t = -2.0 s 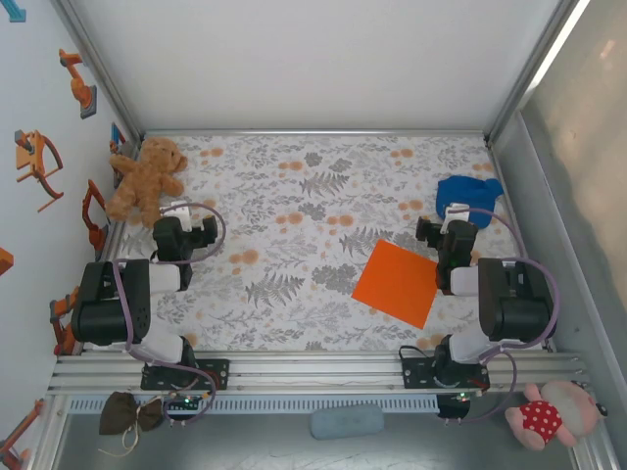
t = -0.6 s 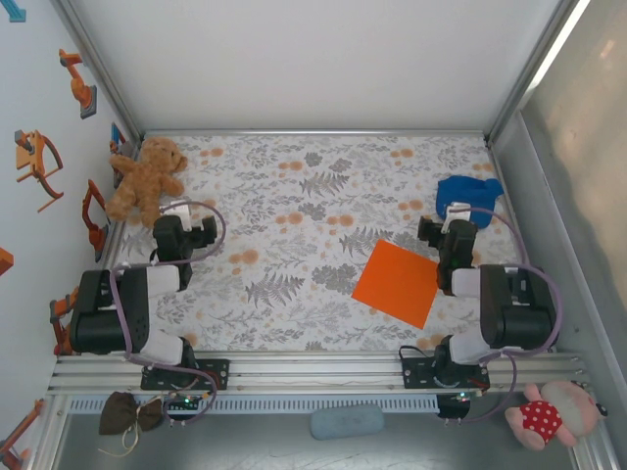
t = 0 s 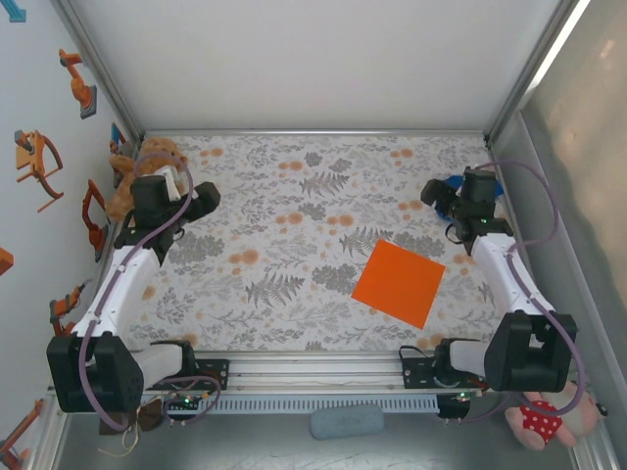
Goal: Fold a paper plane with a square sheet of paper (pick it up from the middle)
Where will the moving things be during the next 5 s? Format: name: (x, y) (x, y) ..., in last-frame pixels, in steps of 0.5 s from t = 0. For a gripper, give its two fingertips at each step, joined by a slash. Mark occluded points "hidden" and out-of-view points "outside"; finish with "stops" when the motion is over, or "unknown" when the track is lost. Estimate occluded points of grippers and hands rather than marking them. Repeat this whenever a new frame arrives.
orange square paper: (399, 282) (397, 281) (395, 280) (384, 275) (332, 253) (313, 248) (310, 247) (309, 247) (309, 242) (307, 239) (305, 237)
robot's left gripper: (183, 203)/(212, 192) (232, 221)/(254, 211) (281, 239)/(294, 234) (311, 246)/(322, 244) (295, 246)/(303, 243) (284, 246)/(290, 243) (282, 249)/(285, 247) (280, 253)/(283, 251) (284, 251)/(287, 249) (285, 250)/(290, 246) (288, 250)/(297, 242)
robot's right gripper: (431, 189)/(460, 204) (422, 260)/(434, 274) (418, 269)/(428, 281) (403, 266)/(414, 276) (344, 239)/(355, 245) (326, 228)/(336, 234) (336, 243)/(343, 246) (335, 246)/(340, 249) (332, 245)/(337, 247) (327, 242)/(331, 244) (320, 239)/(323, 241)

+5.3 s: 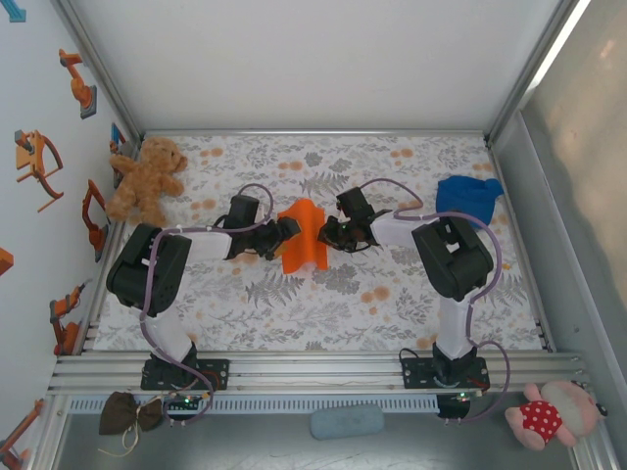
orange square paper: (304, 236) (299, 237) (296, 236) (290, 227) (294, 198) (294, 191) (296, 200) (328, 199) (313, 228) (300, 244) (297, 243)
robot's left gripper: (288, 247)/(302, 234) (288, 246)/(304, 231) (286, 248)/(300, 238) (288, 234)/(294, 230) (293, 204)/(296, 200) (291, 197)/(292, 193) (285, 210)/(288, 202) (256, 225)/(274, 208) (257, 240)/(274, 223) (273, 256)/(291, 243) (281, 250)/(294, 241)
robot's right gripper: (319, 239)/(323, 241) (315, 239)/(318, 241) (308, 242)/(311, 243) (316, 227)/(322, 230) (308, 197)/(318, 208) (305, 190)/(309, 197) (309, 196)/(309, 197) (337, 188)/(337, 188) (301, 216)/(301, 216) (301, 238)/(301, 238) (300, 236)/(300, 236)

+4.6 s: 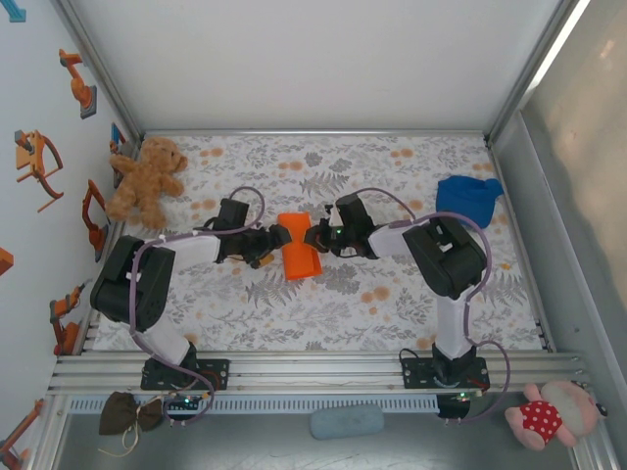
robot's left gripper: (274, 256)/(291, 243) (281, 250)/(293, 242) (280, 251)/(288, 246) (280, 253)/(290, 248) (280, 253)/(292, 248) (280, 254)/(293, 249) (280, 254)/(293, 250) (280, 254)/(293, 250) (280, 254)/(294, 250) (280, 254)/(294, 249) (274, 235)/(288, 231)
robot's right gripper: (302, 240)/(302, 240) (300, 236)/(300, 236) (311, 232)/(319, 235) (319, 231)/(328, 235) (323, 231)/(331, 234) (320, 232)/(328, 235) (314, 238)/(317, 239) (307, 239)/(308, 239) (306, 241)/(307, 241) stops

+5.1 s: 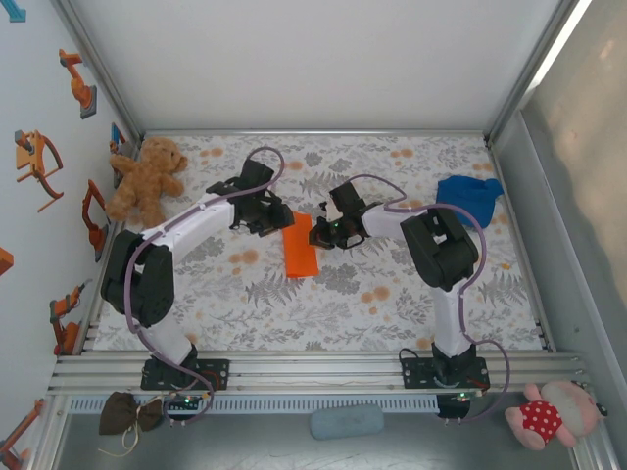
robot's left gripper: (279, 228)/(291, 224) (302, 244)/(304, 243) (301, 248)/(302, 248) (276, 252)/(277, 251) (296, 235)/(297, 235) (281, 239)/(282, 238) (290, 229)/(291, 229) (285, 230)/(286, 229) (273, 220)/(274, 219) (286, 221)/(287, 221) (268, 214)/(269, 213)

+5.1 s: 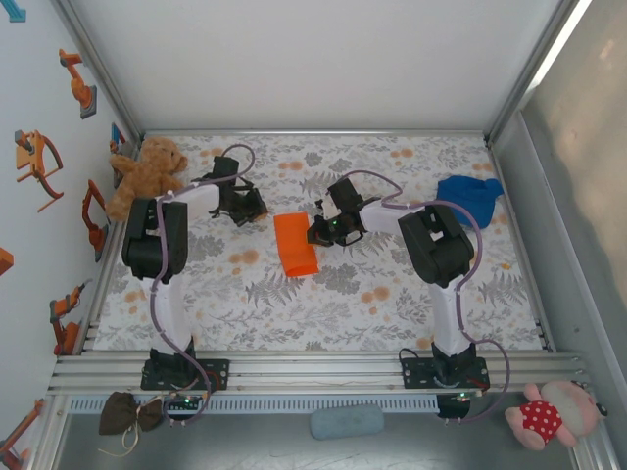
robot's left gripper: (267, 215)/(268, 214) (295, 244)/(296, 243) (292, 256)/(293, 255) (278, 261)/(279, 260) (292, 263)/(293, 263) (279, 276)/(280, 275) (291, 257)/(292, 257) (290, 273)/(291, 273) (282, 264)/(285, 263) (292, 242)/(298, 238) (295, 240)/(300, 235)
robot's right gripper: (310, 246)/(310, 246) (310, 246)/(310, 246) (310, 246)/(310, 246) (310, 246)/(310, 246) (310, 246)/(310, 246) (310, 246)/(310, 246) (310, 246)/(310, 246) (310, 246)/(310, 246) (316, 241)/(316, 241) (326, 232)/(340, 239) (326, 247)/(336, 252)

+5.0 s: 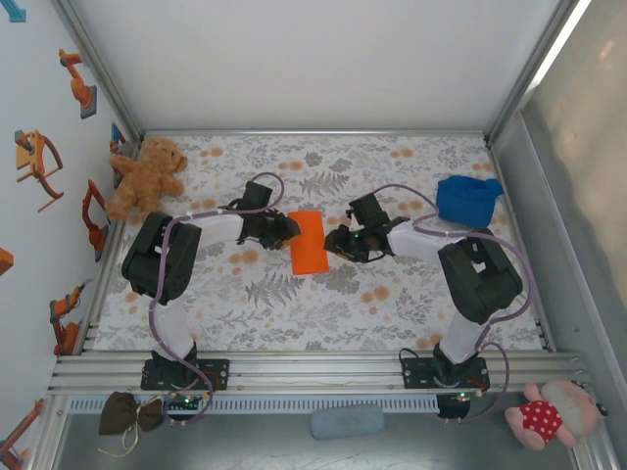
robot's right gripper: (326, 248)/(335, 253) (325, 257)/(333, 261) (323, 263)/(330, 266) (320, 261)/(325, 263) (318, 258)/(325, 262) (317, 259)/(327, 265) (321, 261)/(323, 262) (324, 263)/(325, 263) (323, 262)/(326, 264) (324, 262)/(324, 262) (309, 249)/(309, 249)

